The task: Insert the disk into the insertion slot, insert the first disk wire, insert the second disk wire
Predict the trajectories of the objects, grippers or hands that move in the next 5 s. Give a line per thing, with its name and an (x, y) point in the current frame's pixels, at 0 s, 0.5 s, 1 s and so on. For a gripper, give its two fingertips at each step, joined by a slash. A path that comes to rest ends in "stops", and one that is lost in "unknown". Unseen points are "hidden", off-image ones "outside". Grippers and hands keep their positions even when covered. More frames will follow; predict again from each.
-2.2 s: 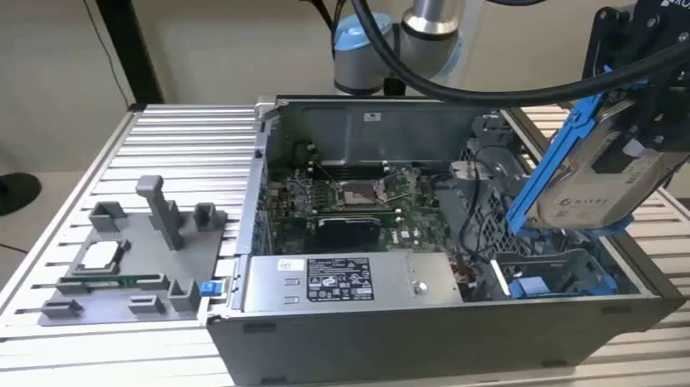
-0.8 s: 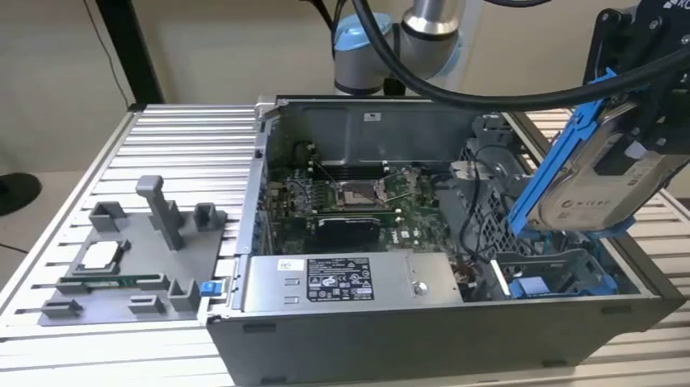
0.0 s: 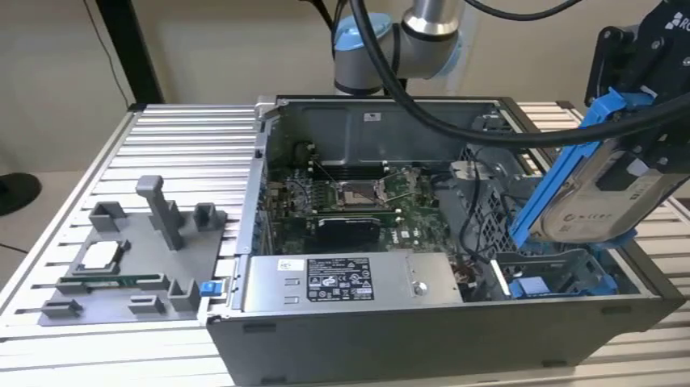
hard disk in blue caddy: (598, 178) (598, 183) (598, 188) (598, 193) (596, 200) (594, 205) (592, 209) (592, 209) (591, 210) (588, 213) (584, 216)
gripper: (600, 176)/(600, 176) (599, 185)/(599, 185) (598, 191)/(598, 191) (598, 192)/(598, 192) (595, 197)/(595, 197) (593, 203)/(593, 203) (592, 206)/(592, 206) (592, 206)/(592, 206) (591, 206)/(591, 206) (588, 211)/(588, 211) (584, 214)/(584, 214)

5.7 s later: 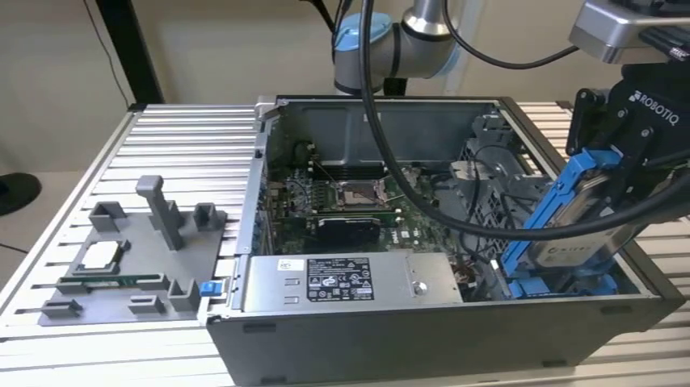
hard disk in blue caddy: (580, 220) (578, 222) (577, 224) (576, 227) (572, 232) (567, 236) (563, 242) (559, 246) (555, 251) (544, 267) (536, 281)
gripper: (579, 216)/(579, 216) (579, 217)/(579, 217) (576, 218)/(576, 218) (574, 220)/(574, 220) (570, 225)/(570, 225) (565, 230)/(565, 230) (561, 236)/(561, 236) (556, 241)/(556, 241) (556, 242)/(556, 242) (541, 204)/(588, 270) (544, 198)/(593, 264)

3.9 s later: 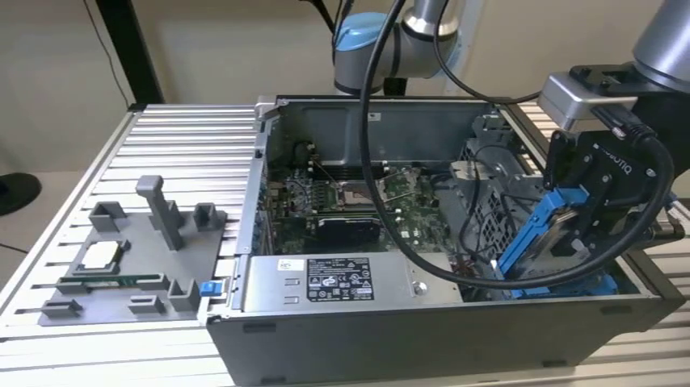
hard disk in blue caddy: (557, 248) (547, 264) (538, 278) (532, 290) stops
gripper: (556, 242)/(556, 242) (541, 204)/(588, 270) (543, 200)/(591, 266) (548, 190)/(599, 256) (549, 180)/(600, 245) (546, 172)/(595, 232) (547, 170)/(595, 229) (541, 172)/(587, 231) (542, 172)/(589, 231) (542, 173)/(586, 232) (540, 174)/(583, 233)

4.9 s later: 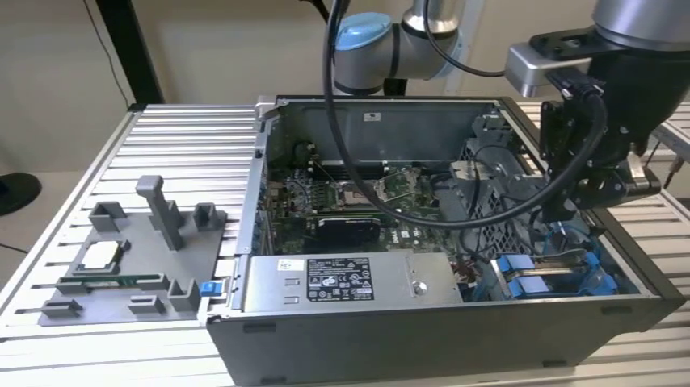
gripper: (540, 174)/(584, 233) (540, 173)/(582, 233) (538, 170)/(578, 230) (537, 169)/(577, 229) (551, 206)/(551, 206) (554, 209)/(554, 209) (557, 215)/(557, 215) (557, 222)/(557, 222) (559, 230)/(559, 230) (563, 237)/(563, 237) (568, 244)/(568, 244)

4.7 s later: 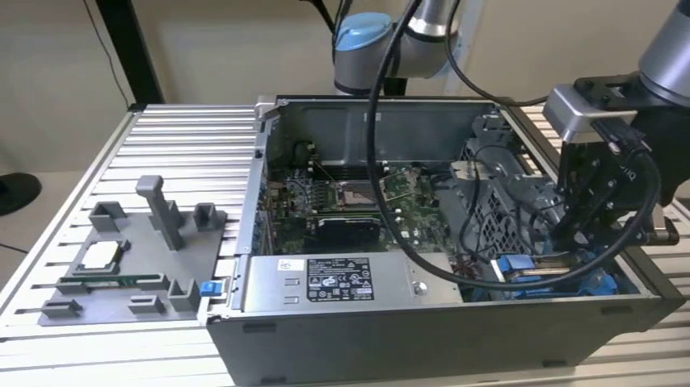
gripper: (565, 240)/(565, 240) (571, 245)/(571, 245) (576, 246)/(576, 246) (579, 246)/(579, 246) (577, 247)/(577, 247) (573, 247)/(573, 247) (572, 246)/(572, 246) (570, 248)/(570, 248) (569, 249)/(569, 249) (567, 251)/(567, 251) (565, 255)/(565, 255)

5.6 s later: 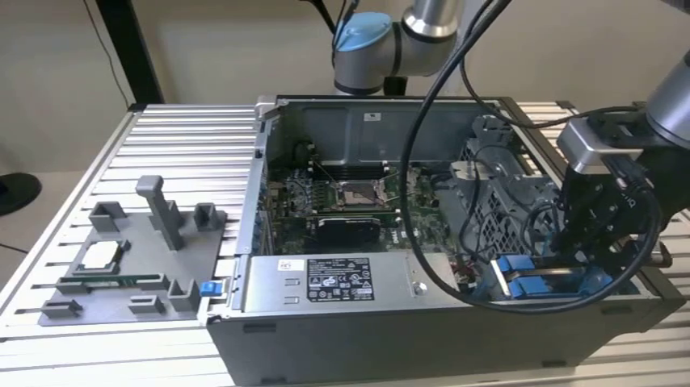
gripper: (554, 219)/(589, 284) (560, 209)/(598, 274) (570, 195)/(611, 261) (582, 189)/(626, 255) (594, 188)/(641, 253) (599, 187)/(647, 253) (598, 187)/(644, 252) (595, 189)/(641, 254) (605, 228)/(605, 228) (603, 227)/(603, 227) (606, 218)/(606, 218)

